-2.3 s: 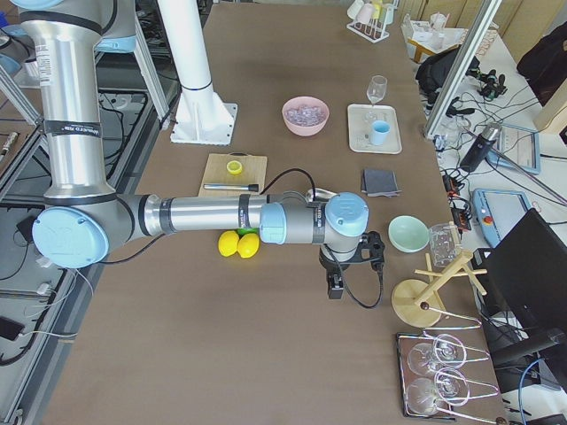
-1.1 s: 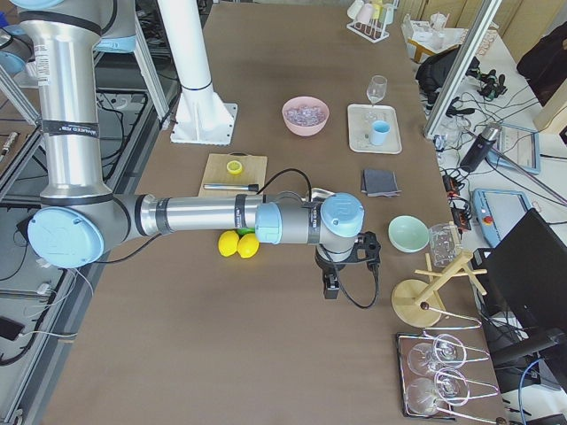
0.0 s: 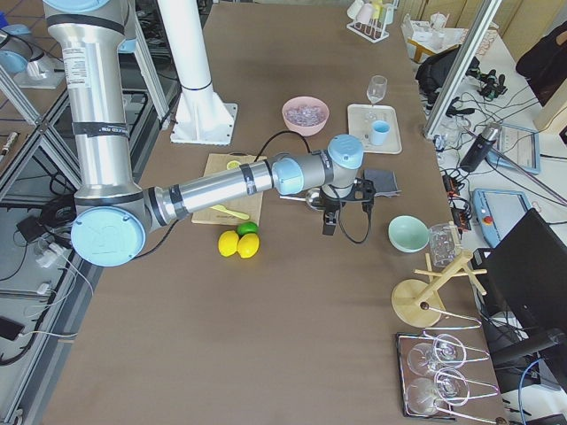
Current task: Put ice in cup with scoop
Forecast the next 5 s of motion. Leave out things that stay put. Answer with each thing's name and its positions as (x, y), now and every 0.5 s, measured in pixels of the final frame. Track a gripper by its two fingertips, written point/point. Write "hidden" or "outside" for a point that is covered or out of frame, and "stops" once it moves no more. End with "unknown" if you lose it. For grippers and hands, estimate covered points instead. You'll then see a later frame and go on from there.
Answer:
metal scoop: (316, 198) (316, 198) (316, 198) (316, 198) (316, 197) (316, 196) (316, 194) (317, 183) (318, 171) (314, 156) (310, 142)
robot's left gripper: outside outside outside/(315, 1) (319, 6)/(318, 13) (323, 25)/(317, 30) (323, 53)/(310, 56) (319, 67)/(303, 69) (317, 72)/(301, 74) (315, 78)/(298, 80) (315, 88)/(297, 90) (316, 98)/(298, 99)
robot's right gripper: (326, 204)/(325, 229) (315, 182)/(312, 204) (296, 179)/(295, 199) (290, 189)/(289, 208) (289, 193)/(288, 210) (288, 197)/(288, 205) (287, 194)/(287, 199) (289, 187)/(289, 191) (288, 179)/(290, 183) (292, 172)/(296, 175) (294, 166)/(300, 166)

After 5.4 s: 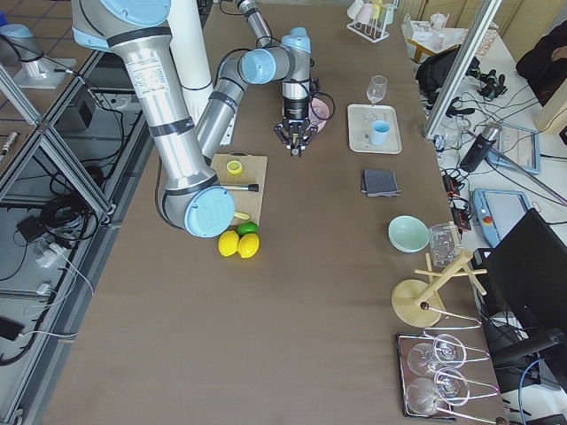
metal scoop: (307, 128) (307, 123) (308, 118) stops
robot's left gripper: (312, 106)/(294, 107) (310, 110)/(292, 111) (311, 113)/(293, 114) stops
robot's right gripper: (292, 156)/(299, 157) (294, 152)/(300, 152) (302, 143)/(308, 143) (309, 134)/(314, 134) (308, 129)/(313, 130) (309, 129)/(314, 129) (310, 128)/(315, 129) (309, 126)/(314, 127) (311, 123)/(316, 124) (309, 120)/(314, 120) (307, 117)/(312, 118)

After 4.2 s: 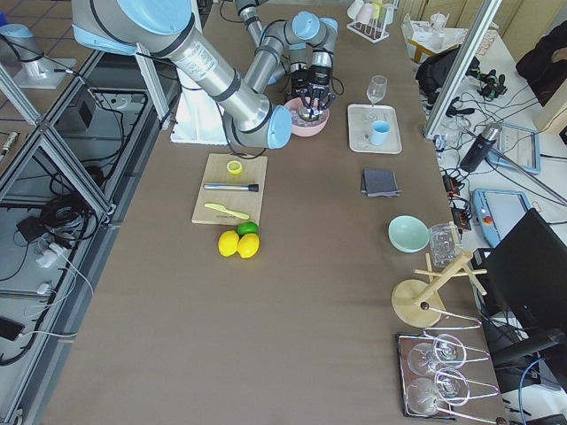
robot's right gripper: (310, 122)/(316, 122) (308, 118)/(313, 119) (308, 118)/(313, 119) (311, 119)/(317, 120) (314, 120)/(319, 121) (316, 124)/(321, 125) (316, 131)/(321, 131) (313, 130)/(318, 130) (311, 133)/(316, 134) (310, 134)/(315, 135) (306, 135)/(311, 135)

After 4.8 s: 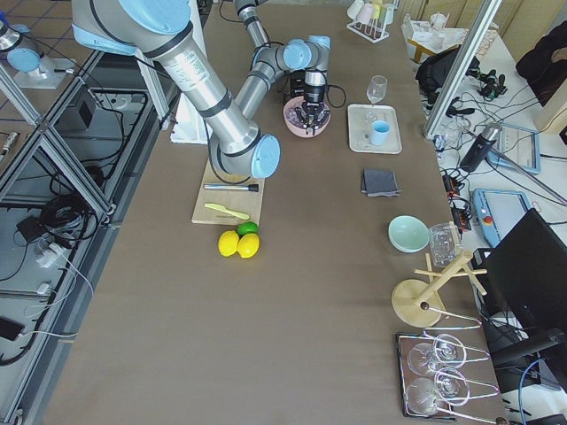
metal scoop: (313, 118) (313, 117) (313, 117) (313, 116) (312, 115) (312, 114) (311, 112) (312, 112) (313, 112) (314, 111) (316, 107)

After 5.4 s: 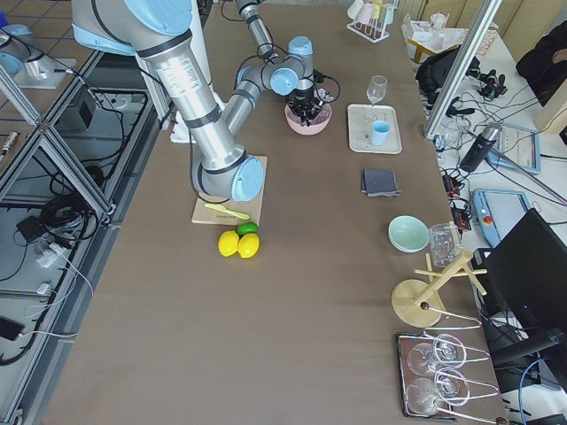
metal scoop: (318, 103) (324, 95) (332, 88) (355, 91) (361, 101) (363, 110) (361, 113) (360, 116) (358, 116) (357, 120) (351, 139)
robot's left gripper: (311, 115)/(293, 115) (311, 114)/(294, 114) (318, 101)/(300, 102) (322, 86)/(305, 88) (327, 85)/(311, 88) (335, 73)/(321, 77) (337, 53)/(325, 60) (332, 35)/(323, 43) (326, 18)/(321, 26) (315, 7)/(315, 13) (312, 1)/(313, 6)
robot's right gripper: (303, 124)/(307, 125) (302, 111)/(307, 113) (314, 111)/(318, 112) (330, 111)/(334, 114) (335, 113)/(338, 117) (341, 115)/(344, 119) (344, 118)/(346, 121) (335, 117)/(337, 120) (334, 116)/(337, 119) (336, 114)/(339, 117) (336, 122)/(339, 125)

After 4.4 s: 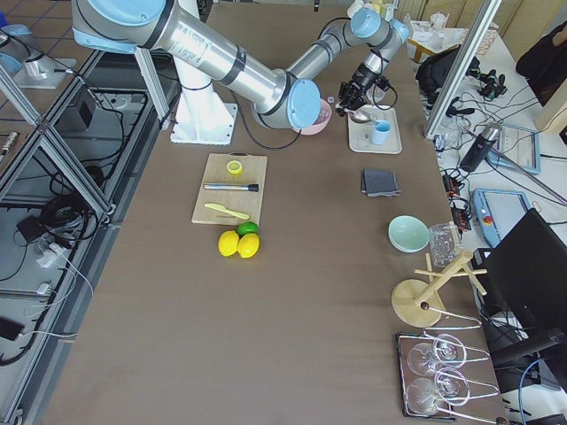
metal scoop: (358, 115) (352, 134) (347, 154) (342, 173) (340, 191) (337, 209) (336, 215) (336, 214) (336, 214) hidden hidden
robot's left gripper: (317, 10)/(316, 16) (313, 1)/(314, 7) stops
robot's right gripper: (336, 113)/(339, 116) (336, 119)/(339, 122) (325, 142)/(328, 145) (312, 176)/(314, 179) (307, 199)/(307, 202) (306, 211)/(306, 215) (304, 213)/(303, 217) (306, 203)/(305, 220) (321, 195)/(320, 214) (337, 221)/(340, 246) (326, 257)/(331, 288)

